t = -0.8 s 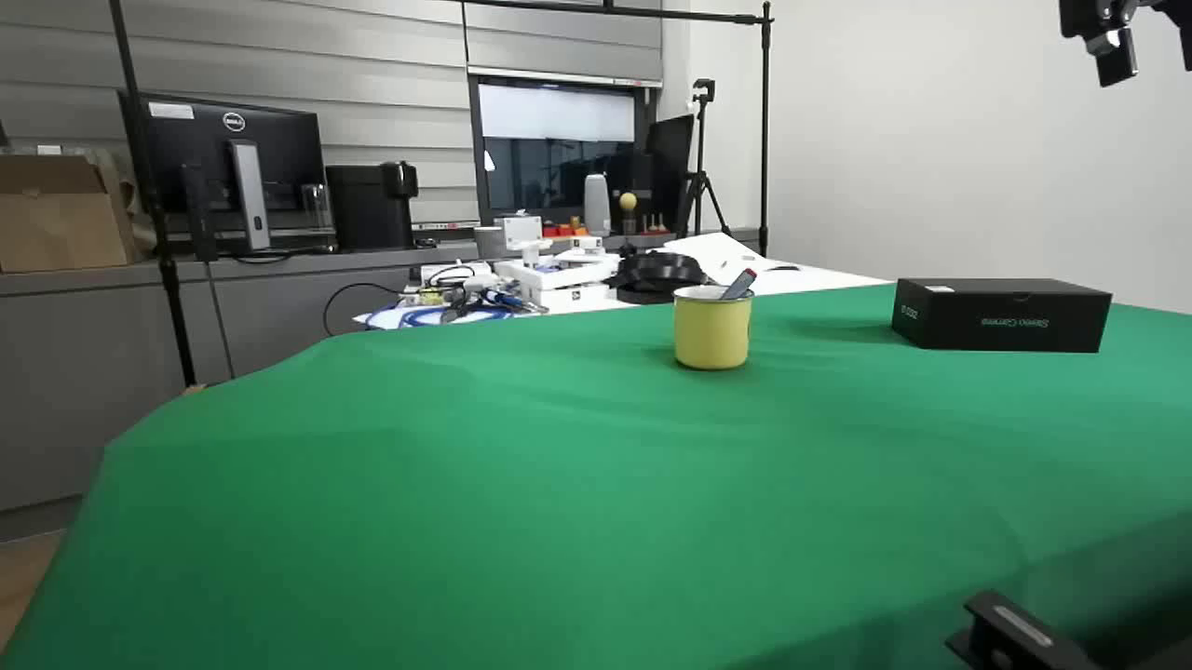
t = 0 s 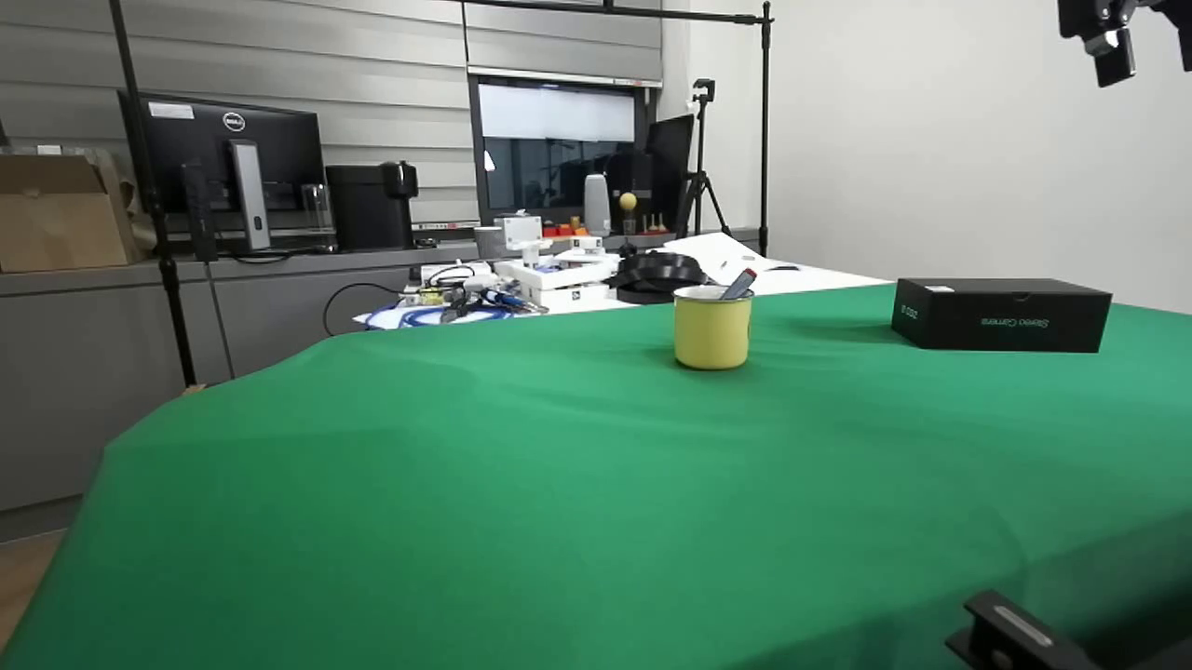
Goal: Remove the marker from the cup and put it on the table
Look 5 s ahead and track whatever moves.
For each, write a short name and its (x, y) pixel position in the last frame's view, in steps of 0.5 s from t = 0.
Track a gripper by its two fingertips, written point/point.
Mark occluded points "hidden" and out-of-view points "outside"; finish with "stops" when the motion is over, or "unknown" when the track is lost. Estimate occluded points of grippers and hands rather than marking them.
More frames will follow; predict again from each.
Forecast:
grey marker with red cap: (719, 311) (719, 311) (719, 311) (719, 311) (719, 311) (719, 311) (722, 305) (726, 295) (730, 286) (774, 242) (848, 261)
gripper: outside/(1118, 82) (1048, 118)/(961, 108) (896, 183)/(818, 157) (824, 210)/(758, 180) (792, 251)/(725, 221) (785, 274)/(718, 245) (773, 291)/(724, 270) (753, 286)/(736, 279) (759, 265)/(742, 258) (798, 212)/(781, 206) (879, 197)/(860, 194)

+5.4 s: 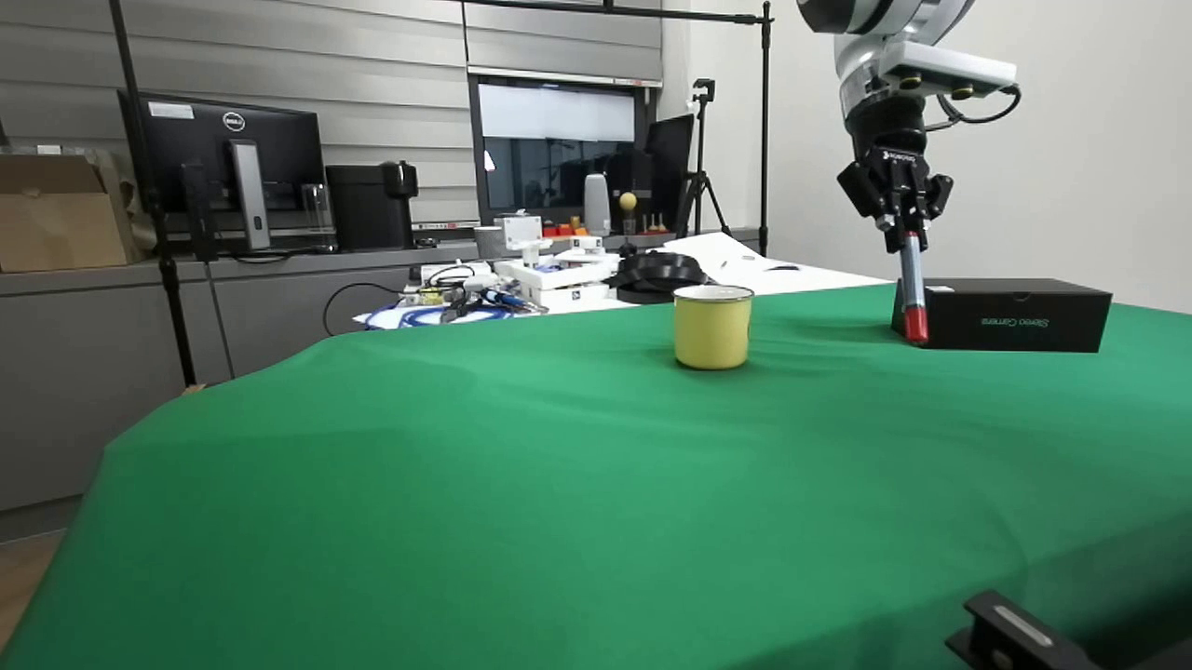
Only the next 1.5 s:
grey marker with red cap: (913, 289) (934, 343) (915, 359) (901, 369)
gripper: (915, 251)/(897, 249) (917, 309)/(902, 309) (877, 346)/(863, 347) (869, 337)/(843, 340)

